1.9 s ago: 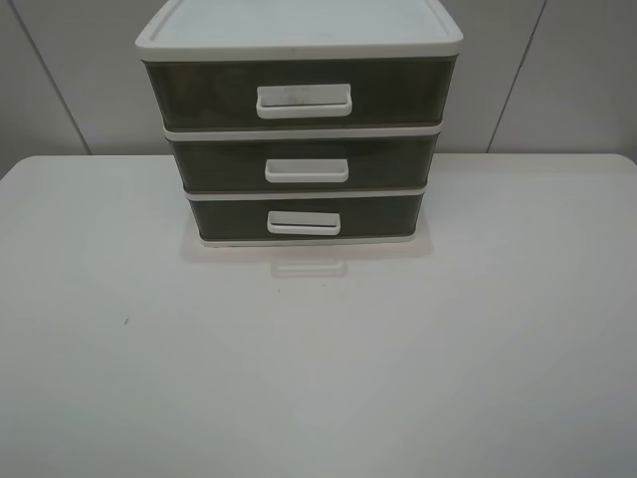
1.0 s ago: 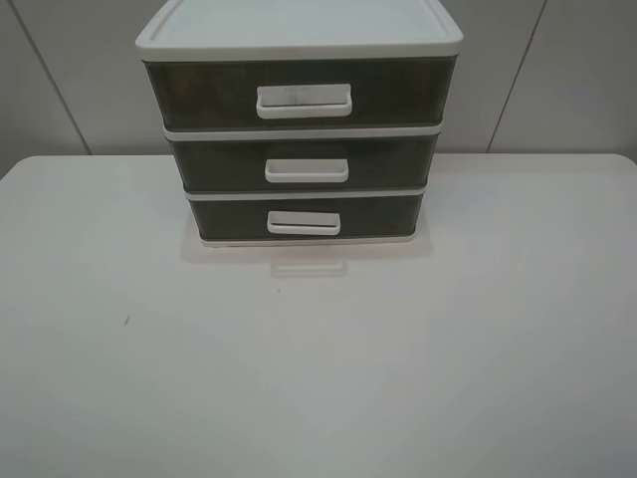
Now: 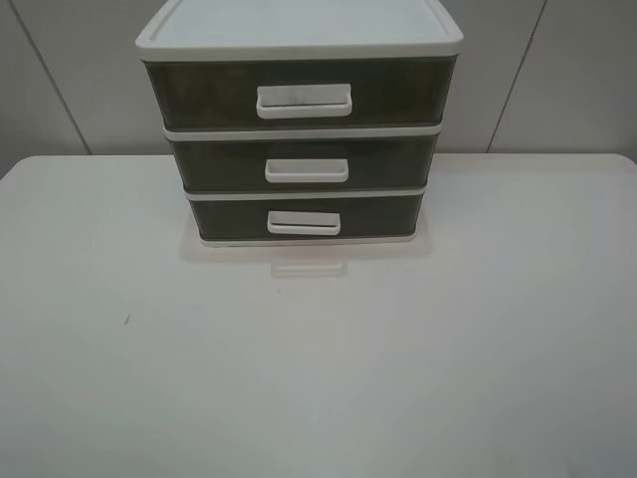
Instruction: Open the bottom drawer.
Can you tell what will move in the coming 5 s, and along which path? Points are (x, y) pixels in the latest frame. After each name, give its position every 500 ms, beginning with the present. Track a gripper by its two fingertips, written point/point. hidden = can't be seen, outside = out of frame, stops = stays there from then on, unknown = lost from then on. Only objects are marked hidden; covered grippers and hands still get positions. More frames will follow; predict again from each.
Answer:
black robot gripper: outside (430, 333)/(472, 356) (385, 346)/(421, 369) (314, 338)/(344, 367) (275, 299)/(294, 334) (273, 266)/(281, 307) (274, 273)/(282, 314) (271, 285)/(295, 326) (295, 289)/(328, 326) (310, 280)/(343, 313) (311, 289)/(343, 322)

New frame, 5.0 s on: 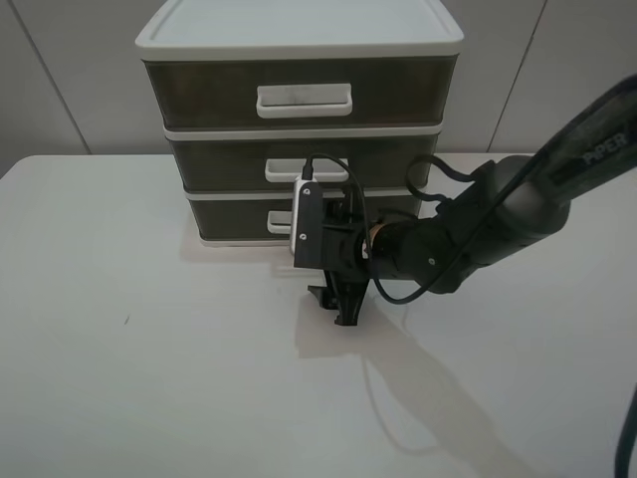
translucent brown drawer with white handle: (305, 189) (305, 189) (305, 192) (306, 197) (306, 198) (306, 198) (307, 201) (308, 204) (308, 209) (309, 218) (309, 229)
black robot gripper: (311, 289)/(343, 322) (311, 289)/(343, 321) (318, 293)/(352, 323) (326, 300)/(362, 327) (329, 299)/(365, 324) (333, 300)/(369, 323) (339, 305)/(376, 325) (345, 310)/(383, 327) (352, 315)/(391, 331) (359, 328)/(398, 343) (361, 347)/(399, 360)

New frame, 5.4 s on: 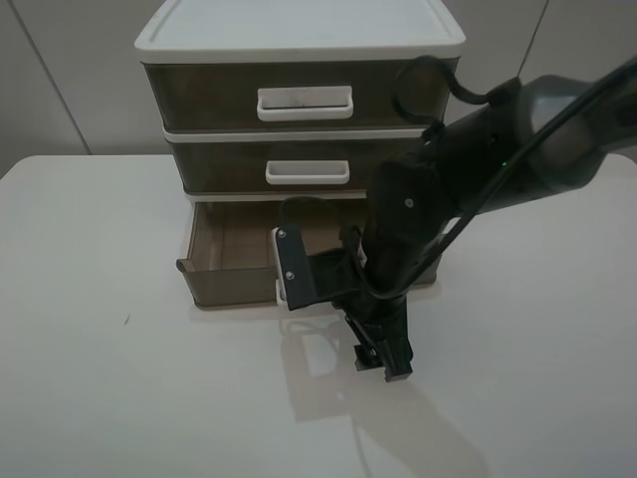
translucent brown drawer with white handle: (309, 238) (310, 255) (310, 258) (310, 263) (311, 265) stops
black robot gripper: (359, 364)/(397, 376) (358, 399)/(395, 409) (355, 405)/(392, 415) (357, 414)/(395, 424) (363, 417)/(401, 427) (367, 415)/(407, 425) (369, 400)/(411, 412) (371, 377)/(416, 391) (373, 354)/(421, 370) (417, 292)/(468, 303) (528, 218)/(540, 236)

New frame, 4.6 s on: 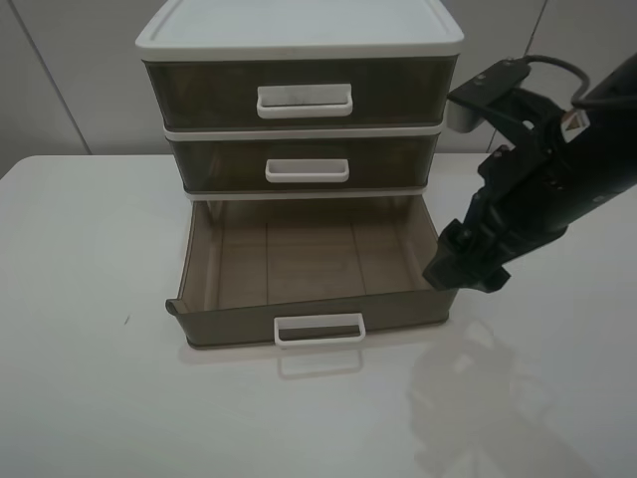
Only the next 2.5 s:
black robot gripper: (428, 278)/(480, 288) (547, 206)/(552, 225) outside outside outside outside

